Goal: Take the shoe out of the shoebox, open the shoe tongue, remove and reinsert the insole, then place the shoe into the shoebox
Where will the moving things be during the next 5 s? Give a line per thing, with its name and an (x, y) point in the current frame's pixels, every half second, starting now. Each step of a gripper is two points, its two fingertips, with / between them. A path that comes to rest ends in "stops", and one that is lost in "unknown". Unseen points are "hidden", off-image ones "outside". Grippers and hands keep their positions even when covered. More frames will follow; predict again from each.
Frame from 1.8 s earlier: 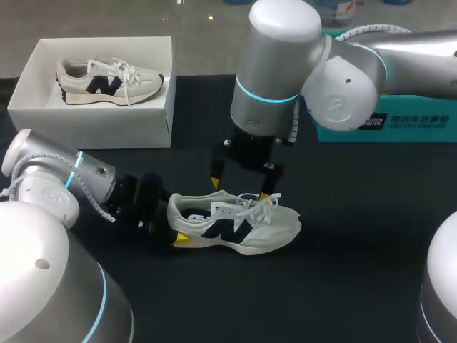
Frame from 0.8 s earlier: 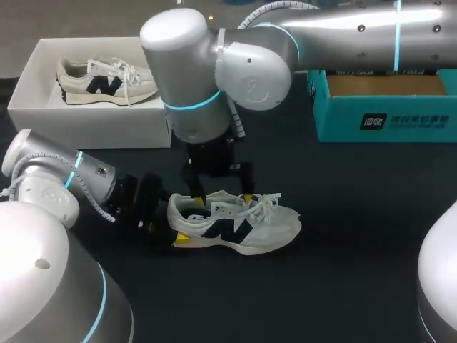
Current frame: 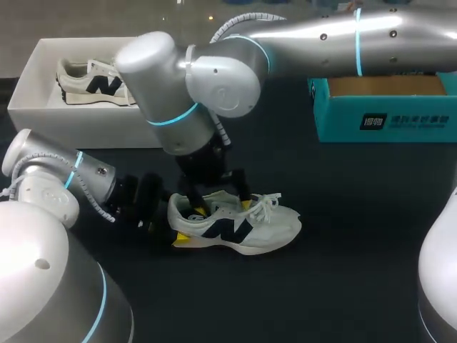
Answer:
robot's right gripper: (208, 215)/(244, 209) (218, 215)/(253, 209) (225, 204)/(246, 201) (236, 197)/(237, 197) (254, 198)/(256, 198) (283, 203)/(284, 203) (291, 215)/(293, 215) (281, 217)/(304, 217) (257, 197)/(295, 196) (226, 176)/(265, 164) (210, 186)/(244, 164)

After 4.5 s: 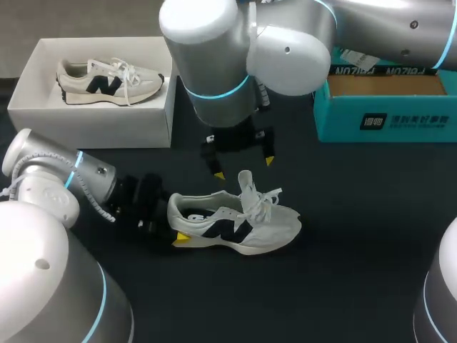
robot's right gripper: (226, 176)/(265, 164) (210, 186)/(244, 164) (212, 185)/(240, 160) (204, 181)/(217, 150) (211, 181)/(213, 152) (210, 171)/(211, 160) (216, 174)/(216, 174) (211, 180)/(211, 180) (212, 189)/(212, 189) (210, 203)/(210, 203) (219, 215)/(219, 215)

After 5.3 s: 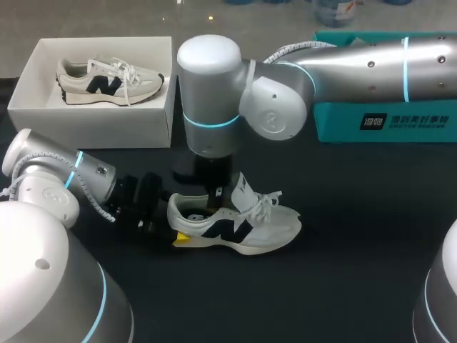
black insole with white logo: (235, 226) (235, 226) (235, 226) (235, 226) (235, 226) (235, 224) (235, 219) (234, 213) (232, 210) (226, 209) (221, 208)
robot's right gripper: (217, 213)/(217, 213) (217, 217)/(217, 217) (223, 216)/(223, 216) (222, 220)/(223, 213) (221, 227)/(222, 219) (222, 222)/(222, 221) (223, 215)/(223, 214) (229, 207)/(229, 206) (224, 189)/(223, 189) (212, 189)/(212, 187) (214, 197)/(213, 192)

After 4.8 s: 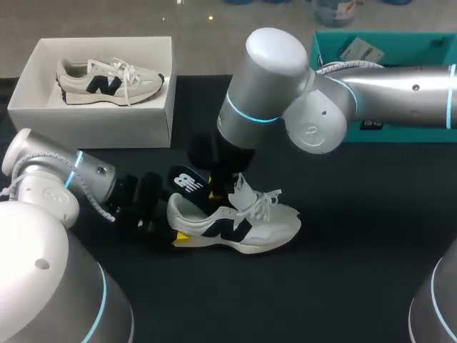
black insole with white logo: (222, 209) (221, 206) (218, 202) (219, 202) (215, 196) (214, 194) (214, 194) (214, 195) (209, 185) (203, 168) (204, 156)
robot's right gripper: (213, 197)/(212, 188) (212, 191)/(212, 189) (208, 187)/(207, 185) (208, 184)/(207, 183) (204, 175)/(204, 174) (201, 183)/(200, 171) (205, 185)/(204, 172) (204, 183)/(204, 176) (199, 169)/(199, 169) (194, 138)/(194, 138) (198, 139)/(198, 139)

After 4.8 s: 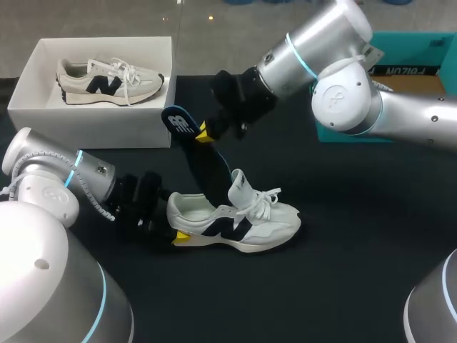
black insole with white logo: (204, 160) (204, 149) (204, 139) (219, 117) (244, 111) (266, 123) (277, 124) (288, 124) (300, 124) (306, 122) (311, 120)
robot's right gripper: (198, 139)/(198, 139) (198, 139)/(198, 139) (199, 120)/(199, 119) (217, 98)/(217, 97) (243, 93)/(243, 92) (266, 108)/(266, 107) (273, 111)/(273, 110) (292, 105)/(292, 105) (300, 103)/(300, 103) (308, 103)/(308, 103) (312, 101)/(312, 101)

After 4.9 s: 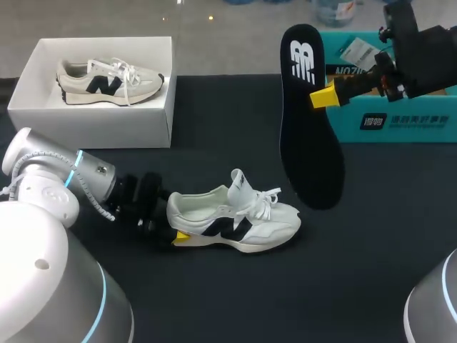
robot's left gripper: (191, 212)/(188, 239) (191, 212)/(188, 239) (191, 212)/(188, 239) (191, 212)/(188, 240) (186, 210)/(180, 239) (186, 208)/(180, 237) (185, 207)/(180, 236) (186, 201)/(183, 232) (183, 197)/(180, 228) (174, 186)/(169, 214) (173, 180)/(170, 210)

